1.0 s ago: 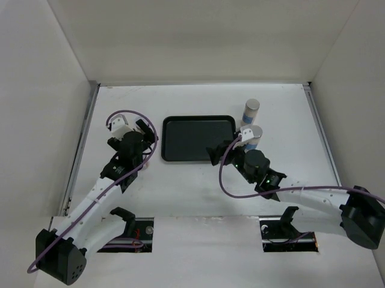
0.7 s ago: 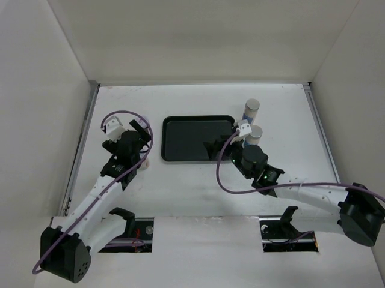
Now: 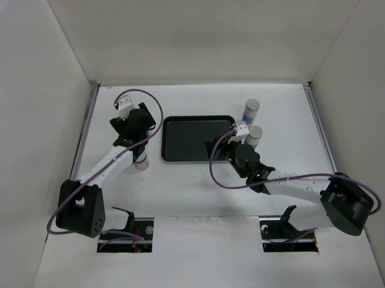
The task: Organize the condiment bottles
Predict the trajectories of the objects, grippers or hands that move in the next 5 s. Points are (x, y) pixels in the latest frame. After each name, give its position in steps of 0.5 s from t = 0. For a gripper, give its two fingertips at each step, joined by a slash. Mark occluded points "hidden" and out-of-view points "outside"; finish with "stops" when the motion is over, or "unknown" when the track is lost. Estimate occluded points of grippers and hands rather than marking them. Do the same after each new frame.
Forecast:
robot's left gripper: (126, 126)/(145, 116) (133, 123)/(152, 115) (135, 123)/(149, 117) (136, 123)/(148, 118) (167, 108)/(180, 105) (176, 118)/(190, 116) (153, 113)/(175, 109) (124, 156)/(145, 148) (133, 158)/(146, 153) (155, 129)/(169, 126) (172, 135)/(186, 134)
robot's right gripper: (205, 141)/(220, 138) (202, 144)/(220, 140) (203, 145)/(220, 141) (205, 142)/(222, 139) (209, 138)/(226, 135) (213, 136)/(230, 135) stops

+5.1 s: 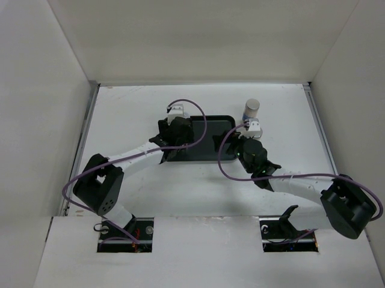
tall white bottle with blue label: (253, 138) (253, 138) (253, 138) (242, 130) (221, 121) (207, 121) stops
tall white bottle with blue label: (250, 112) (250, 112) (250, 112) (250, 112) (250, 112) (250, 112) hidden hidden (238, 125) (222, 137) (222, 137)
robot's left gripper: (170, 134)/(188, 133) (165, 137)/(174, 136) (155, 148)/(159, 146) (157, 148)/(162, 146) (155, 149)/(159, 147) (154, 150)/(159, 148) (154, 150)/(159, 148) (154, 151)/(159, 148) (153, 153)/(163, 147) (148, 152)/(163, 143) (143, 154)/(160, 144)
robot's right gripper: (214, 135)/(232, 135) (225, 128)/(230, 127) (250, 125)/(271, 128) (247, 131)/(261, 132) (209, 110)/(223, 109) (197, 112)/(216, 110) (241, 93)/(262, 96) (243, 105)/(256, 106) (227, 112)/(241, 111) (211, 132)/(231, 129) (248, 119)/(267, 125)

